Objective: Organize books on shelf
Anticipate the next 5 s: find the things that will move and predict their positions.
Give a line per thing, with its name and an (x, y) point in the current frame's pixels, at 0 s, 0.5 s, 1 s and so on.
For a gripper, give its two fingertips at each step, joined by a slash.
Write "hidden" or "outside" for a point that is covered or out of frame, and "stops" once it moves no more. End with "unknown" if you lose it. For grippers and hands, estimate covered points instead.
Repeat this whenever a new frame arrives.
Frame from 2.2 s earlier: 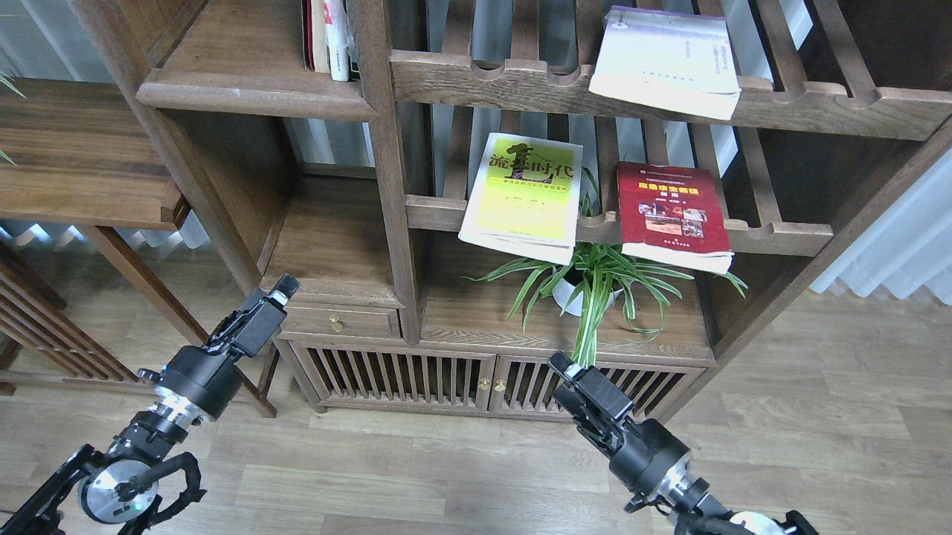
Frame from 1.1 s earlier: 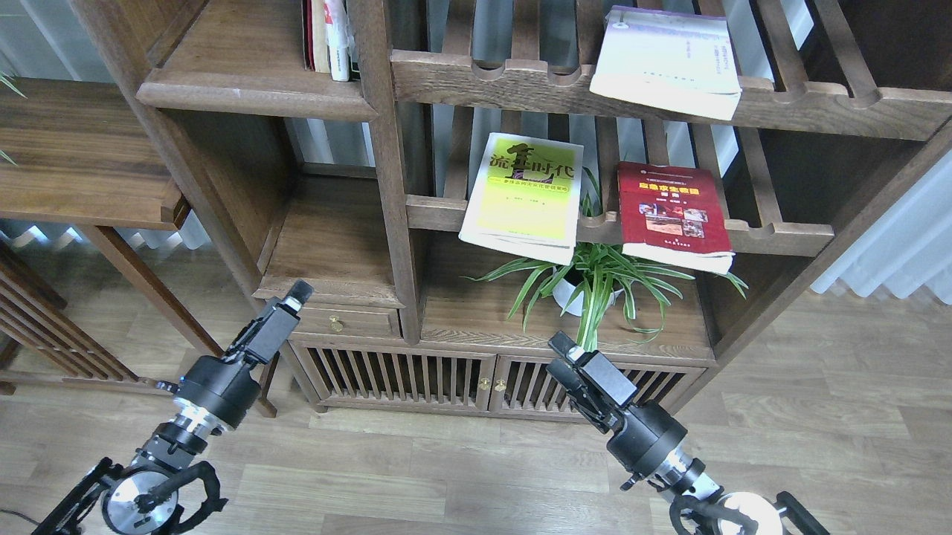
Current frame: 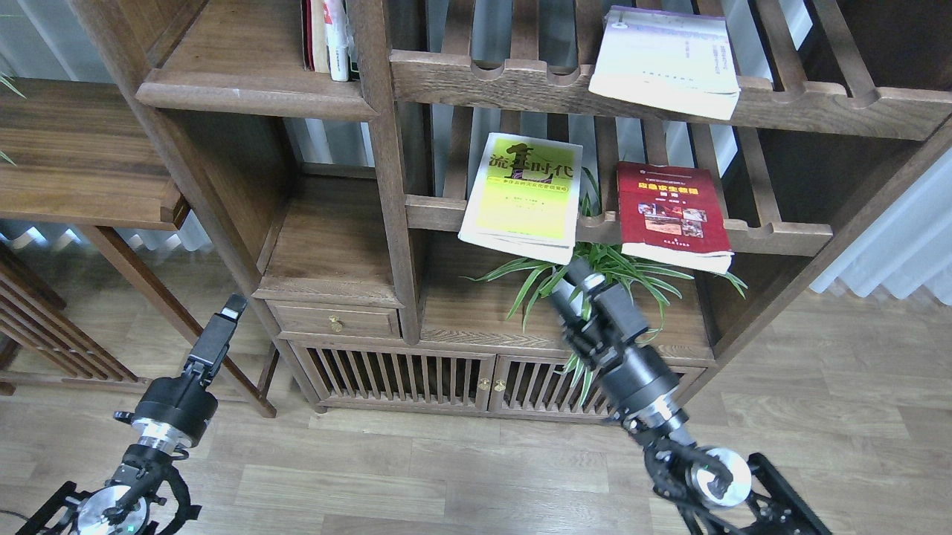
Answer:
red book: (674, 215) (674, 215) (674, 215) (674, 215) (676, 210) (681, 208) (686, 310) (607, 390) (491, 383) (439, 436) (407, 451)
robot's left gripper: (211, 296)/(273, 326) (194, 293)/(258, 322) (150, 287)/(220, 312) (151, 287)/(221, 311) (148, 286)/(218, 311) (133, 292)/(206, 314) (142, 308)/(212, 329) (251, 387)/(291, 431) (247, 369)/(286, 414) (295, 392)/(333, 439) (339, 437)/(374, 486)
robot's right gripper: (596, 256)/(538, 284) (612, 260)/(554, 284) (652, 237)/(594, 248) (685, 244)/(633, 245) (691, 234)/(678, 233) (696, 225)/(693, 224) (757, 391)/(755, 390) (599, 402)/(596, 402) (501, 394)/(499, 396) (467, 446)/(465, 448) (437, 456)/(435, 458)

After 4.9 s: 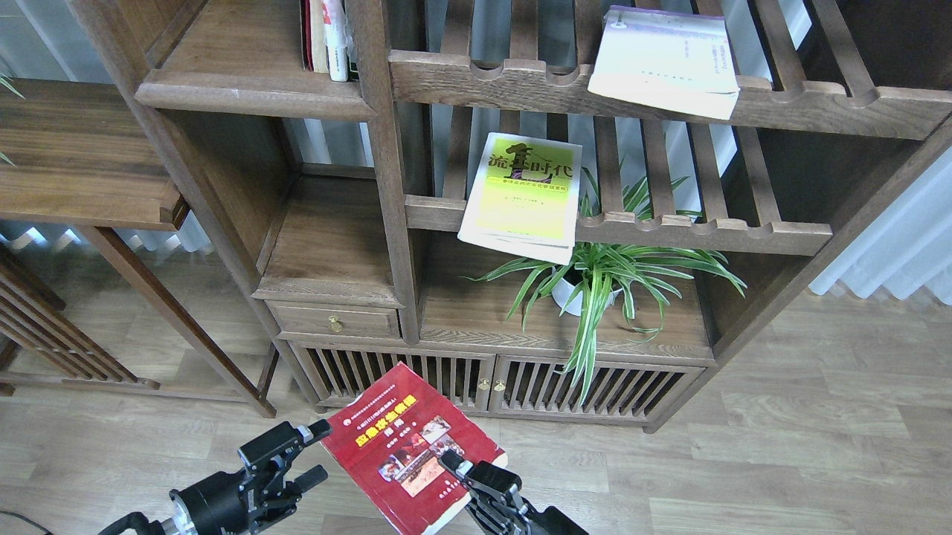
red book: (411, 450) (397, 452) (409, 447) (414, 462) (400, 462) (332, 429) (191, 263) (50, 96) (3, 21) (56, 0) (166, 0)
robot's left gripper: (323, 431)/(357, 480) (369, 436)/(404, 482) (387, 438)/(420, 479) (410, 450)/(412, 453) (382, 451)/(384, 453) (321, 431)/(323, 433) (68, 281)/(71, 286) outside outside outside outside
robot's right gripper: (441, 456)/(439, 458) (433, 461)/(431, 464) (433, 465)/(431, 468) (436, 469)/(433, 472) (461, 453)/(426, 490) (509, 427)/(462, 468) (523, 418)/(476, 456) (531, 418)/(483, 454) (531, 423)/(483, 459) (530, 425)/(482, 462) (532, 430)/(484, 467)

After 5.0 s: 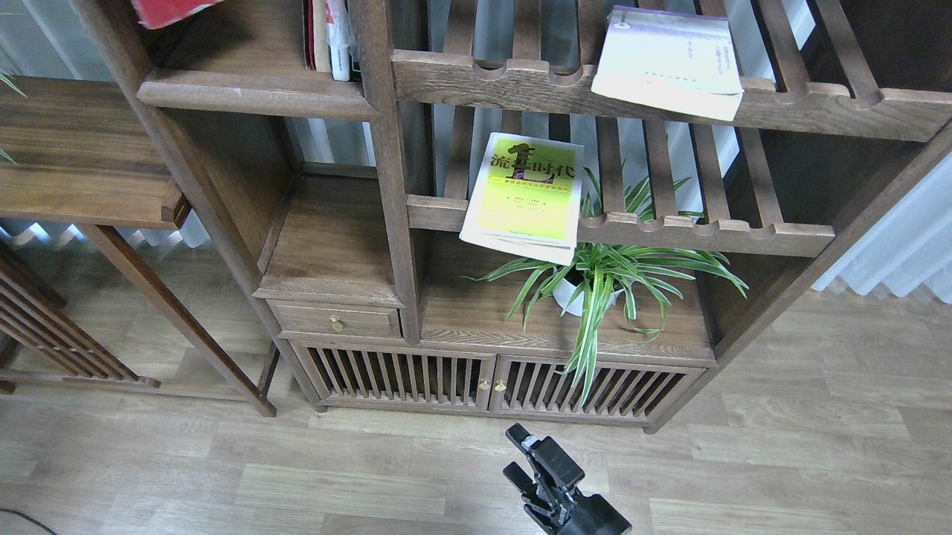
red book: (164, 0) (215, 0) (265, 0) (259, 0) (245, 0) (261, 0) (264, 0) (264, 0) (282, 0) stops
robot's right gripper: (532, 430)/(484, 467) (533, 432)/(484, 468) (531, 423)/(482, 459) (553, 399)/(503, 426) (570, 399)/(519, 419) (581, 413)/(530, 427) (585, 419)/(533, 433) (587, 418)/(536, 429) (600, 413)/(549, 423) (607, 409)/(557, 420) (611, 414)/(561, 426)

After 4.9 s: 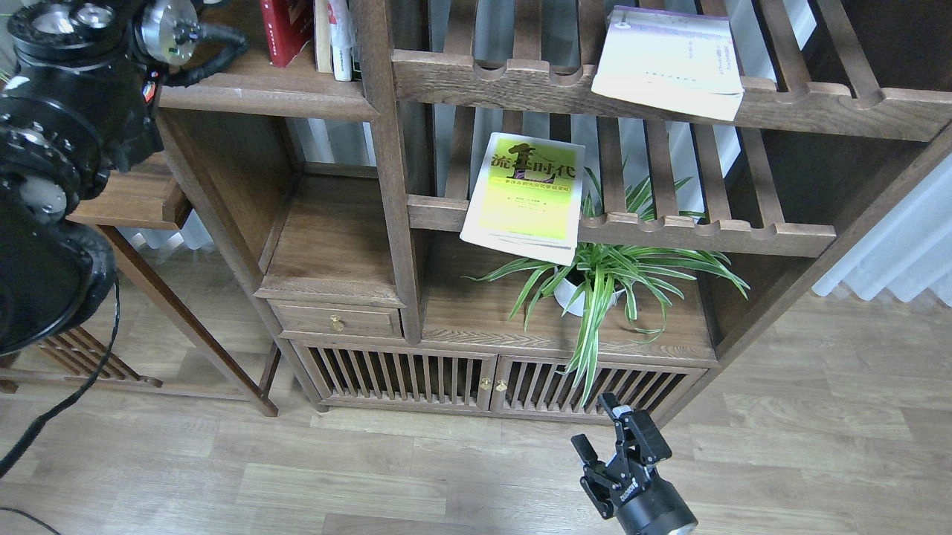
pale lavender book: (666, 62) (666, 62) (666, 62) (666, 62) (666, 62) (666, 62) (666, 62) (666, 62) (666, 62) (666, 59) (725, 40)
robot's left gripper: outside outside outside outside (120, 78)/(173, 154) (196, 221)/(236, 282) (217, 214)/(259, 272) (197, 189)/(244, 246) (174, 169)/(227, 226) (151, 157)/(208, 213) (108, 185)/(169, 238)
robot's right gripper: (611, 413)/(561, 424) (614, 424)/(564, 435) (608, 439)/(557, 452) (607, 441)/(556, 452) (596, 451)/(545, 461) (581, 352)/(527, 373) (640, 180)/(576, 200) (623, 69)/(554, 88) (663, 75)/(601, 89) (674, 71)/(654, 73) (708, 50)/(705, 50)

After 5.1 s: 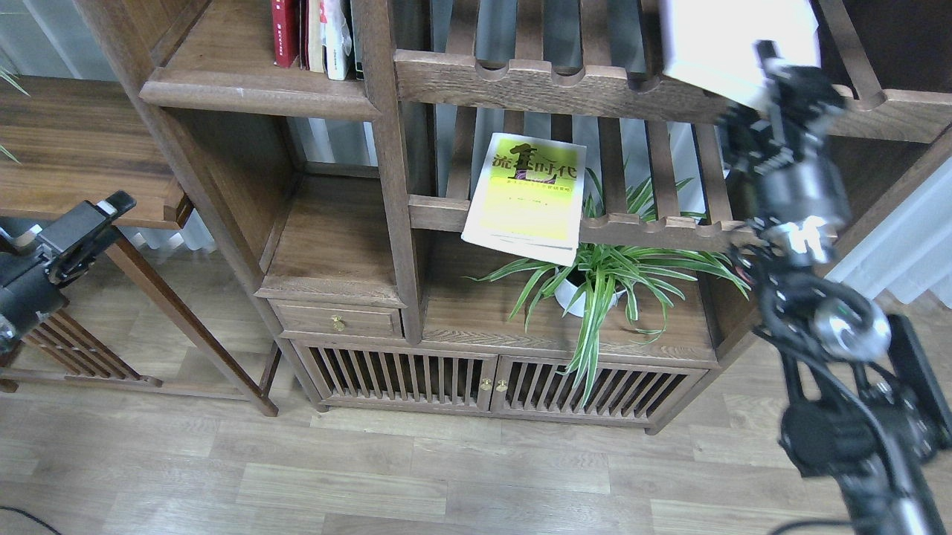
pale lavender book: (741, 36) (938, 206) (776, 354) (602, 397) (506, 408) (467, 439) (429, 470) (425, 489) (420, 485) (384, 470) (324, 453)
robot's left gripper: (101, 192)/(162, 244) (167, 231)/(219, 278) (277, 324)/(310, 375) (290, 332)/(330, 367) (316, 374)/(353, 411) (339, 434)/(372, 474) (377, 442)/(405, 474) (387, 453)/(406, 473) (390, 458)/(393, 460) (353, 439)/(355, 440) (213, 397)/(215, 400)
robot's right gripper: (792, 64)/(788, 63) outside/(949, 260) (768, 384)/(764, 383) (601, 412)/(598, 413) (512, 418)/(509, 420) (468, 455)/(465, 458) (449, 485)/(444, 489) (445, 504)/(440, 508) (447, 505)/(434, 517) (484, 474)/(439, 524) (546, 426)/(503, 467)

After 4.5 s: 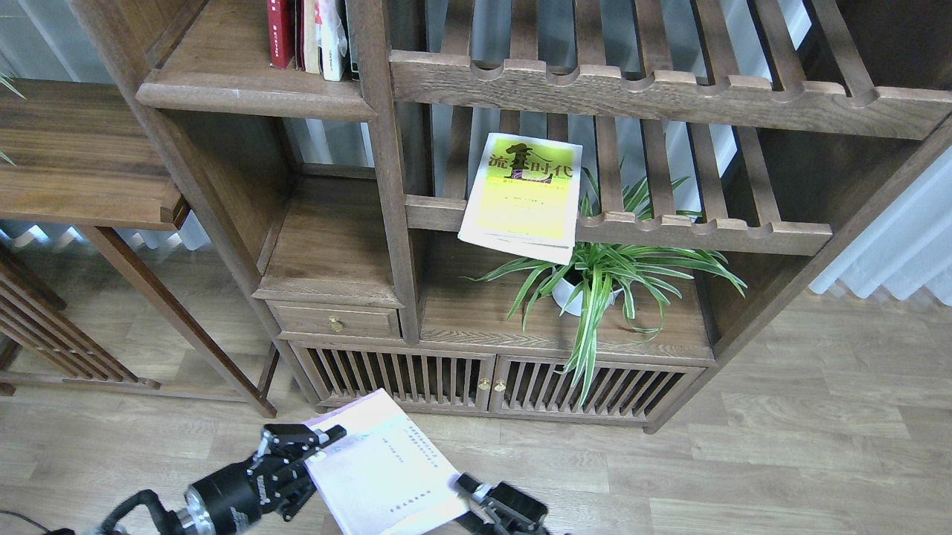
pale lavender book: (384, 470) (324, 454) (265, 437) (241, 307) (185, 100) (181, 11) (198, 0) (171, 0) hidden (206, 0) (229, 0)
robot's left gripper: (353, 439)/(356, 441) (213, 397)/(215, 400) (246, 388)/(247, 390) (236, 268)/(237, 269) (156, 42)/(158, 45) outside outside outside outside outside outside
robot's right gripper: (483, 474)/(439, 524) (546, 426)/(503, 467) (585, 326)/(543, 372) (588, 325)/(533, 355) (593, 330)/(538, 358) (595, 326)/(539, 354) (600, 319)/(543, 347) (601, 317)/(543, 345) (601, 313)/(543, 341) (602, 310)/(544, 338) (605, 305)/(546, 332)

